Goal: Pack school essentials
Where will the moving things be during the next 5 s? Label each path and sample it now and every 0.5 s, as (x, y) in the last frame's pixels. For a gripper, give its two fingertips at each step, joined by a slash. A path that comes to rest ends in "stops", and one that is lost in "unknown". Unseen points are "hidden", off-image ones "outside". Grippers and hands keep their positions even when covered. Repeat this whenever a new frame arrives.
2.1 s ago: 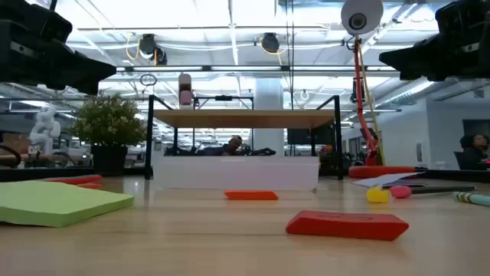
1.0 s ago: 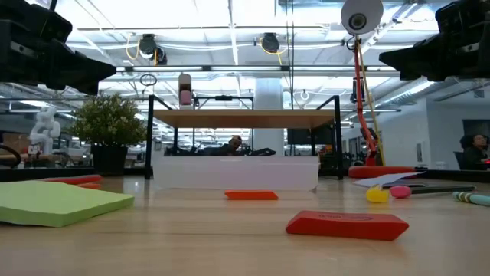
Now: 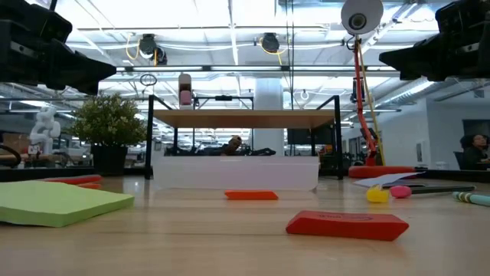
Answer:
robot's left gripper: (113, 70)/(111, 69) (113, 70)/(111, 69) (113, 70)/(111, 69) (113, 70)/(111, 69) (113, 69)/(111, 68) (113, 69)/(111, 68) (115, 42)/(112, 40) outside outside (180, 8)/(179, 5) (204, 27)/(203, 25)
robot's right gripper: (382, 66)/(382, 66) (382, 66)/(382, 66) (381, 40)/(381, 40) outside outside outside outside outside (349, 11)/(349, 11) (401, 67)/(401, 68) (443, 148)/(427, 150)

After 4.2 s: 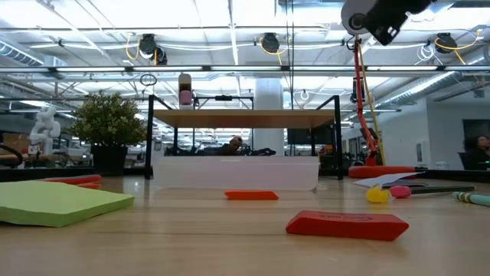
black pencil with pink eraser cap: (433, 190) (433, 190) (433, 190) (433, 190) (432, 175) (412, 149) (329, 95) (280, 109) (238, 129) (225, 169) (218, 183)
yellow highlighter: (377, 194) (377, 194) (377, 194) (377, 194) (352, 190) (332, 187) stops
robot's left gripper: outside (196, 19)/(196, 17) (203, 26)/(202, 24) stops
robot's right gripper: (364, 23)/(364, 23) (426, 107)/(419, 110) (443, 165)/(426, 165) (449, 185)/(433, 184) (449, 188)/(446, 188) (430, 144)/(428, 145) (323, 83)/(323, 85) (275, 96)/(275, 97) (255, 135)/(255, 136) (259, 154)/(259, 155) (261, 131)/(261, 135)

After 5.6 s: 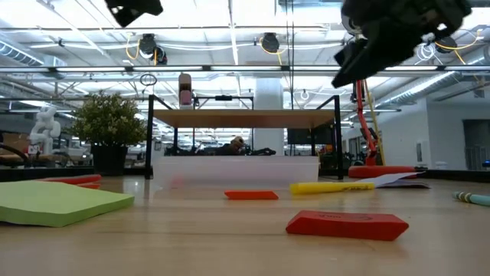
yellow highlighter: (332, 187) (332, 187) (332, 187) (332, 187) (332, 187) (340, 187) (311, 108) (274, 66) (246, 59) (230, 111) (228, 146)
robot's left gripper: (161, 12)/(160, 7) (162, 36)/(161, 32) (161, 46)/(161, 42) (160, 45)/(159, 41) (160, 45)/(159, 41) (159, 46)/(158, 43) (153, 64)/(153, 62) (143, 65)/(142, 62) (145, 64)/(144, 62) stops
robot's right gripper: (347, 78)/(338, 83) (372, 125)/(362, 126) (372, 146)/(361, 147) (368, 181)/(354, 179) (368, 190)/(363, 189) (375, 183)/(372, 182) (348, 107)/(346, 109) (301, 69)/(300, 71) (279, 66)/(279, 67) (259, 118)/(259, 119) (261, 149)/(261, 150)

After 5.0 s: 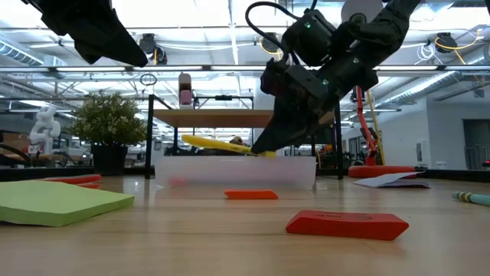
yellow highlighter: (228, 146) (227, 179) stops
robot's left gripper: (147, 63)/(146, 60) (147, 63)/(146, 60) (132, 78)/(131, 74) (106, 99)/(104, 86) (66, 117)/(69, 106) (64, 127)/(65, 113) (69, 121)/(64, 103) (134, 110)/(127, 100) (148, 101)/(139, 94) (149, 101)/(139, 95) (151, 98)/(141, 92)
robot's right gripper: (261, 149)/(261, 150) (263, 147)/(263, 150) (306, 87)/(301, 92) (343, 91)/(335, 93) (346, 90)/(339, 92) (346, 90)/(339, 92) (360, 94)/(352, 98) (416, 91)/(407, 99) outside outside outside

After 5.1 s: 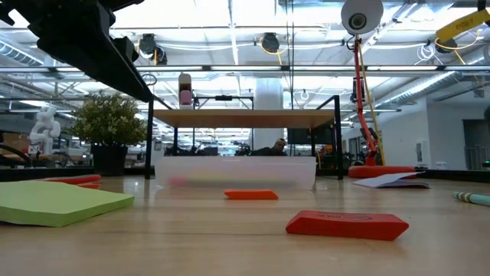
teal pen: hidden hidden (428, 93) (364, 83) (275, 76) (259, 104) (243, 132) (237, 153) (238, 168) (239, 180) (239, 180)
robot's left gripper: (151, 98)/(141, 92) (151, 98)/(142, 91) (153, 95)/(144, 87) (162, 79)/(154, 68) (163, 78)/(154, 67) stops
robot's right gripper: outside outside outside (360, 97)/(359, 99) (274, 69)/(274, 70) (256, 104)/(256, 105) (257, 147)/(257, 148) (258, 151)/(258, 151) (259, 148)/(258, 150) (295, 110)/(292, 116) (383, 104)/(372, 111)

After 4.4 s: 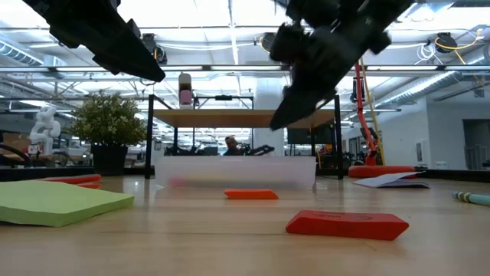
mint green pencil: (484, 200) (484, 200) (484, 200) (484, 200) (484, 200) (484, 200) (484, 200) (484, 200) (484, 200) (484, 195) (483, 177)
robot's right gripper: (281, 119)/(278, 125) (362, 100)/(354, 107) (431, 106)/(420, 112) (466, 77)/(447, 85) outside outside/(472, 91) outside/(456, 89) outside/(480, 147) outside/(480, 193) outside (480, 178)/(476, 178)

